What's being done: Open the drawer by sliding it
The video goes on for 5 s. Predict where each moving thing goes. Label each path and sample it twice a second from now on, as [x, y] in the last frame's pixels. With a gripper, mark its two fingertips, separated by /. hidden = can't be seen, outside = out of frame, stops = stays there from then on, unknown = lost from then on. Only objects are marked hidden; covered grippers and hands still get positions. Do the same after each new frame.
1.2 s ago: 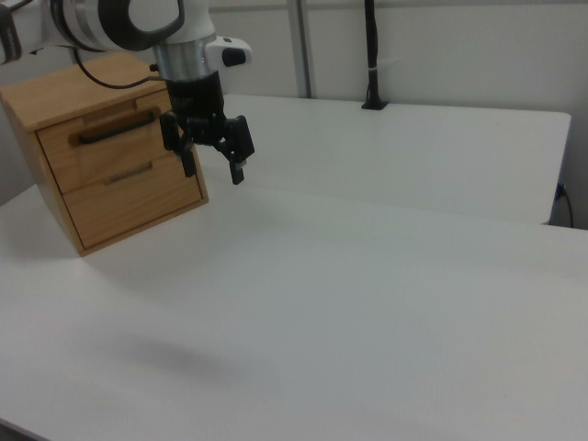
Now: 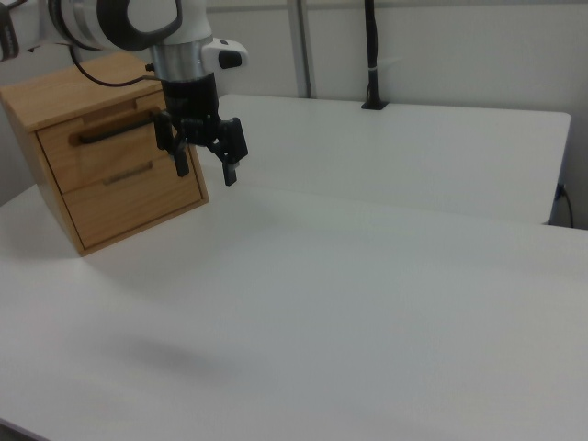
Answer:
wooden drawer with black handle: [112, 141] [112, 141] [112, 141] [112, 141] [112, 141] [112, 141] [112, 141] [112, 141] [120, 147] [130, 156] [141, 164]
gripper: [231, 184]/[187, 176] [230, 183]/[187, 175] [191, 163]/[154, 140] [165, 162]/[144, 131] [128, 140]/[108, 109] [127, 145]/[114, 121] [130, 146]/[122, 130] [123, 140]/[121, 136] [130, 146]/[127, 142] [150, 163]/[148, 159] [167, 178]/[165, 175]

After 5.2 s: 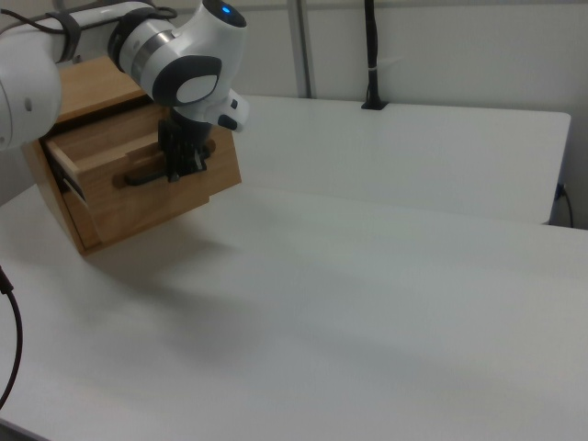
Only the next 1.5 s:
gripper: [173, 181]/[171, 178] [184, 185]/[177, 174] [222, 196]/[191, 175] [239, 175]/[202, 166]

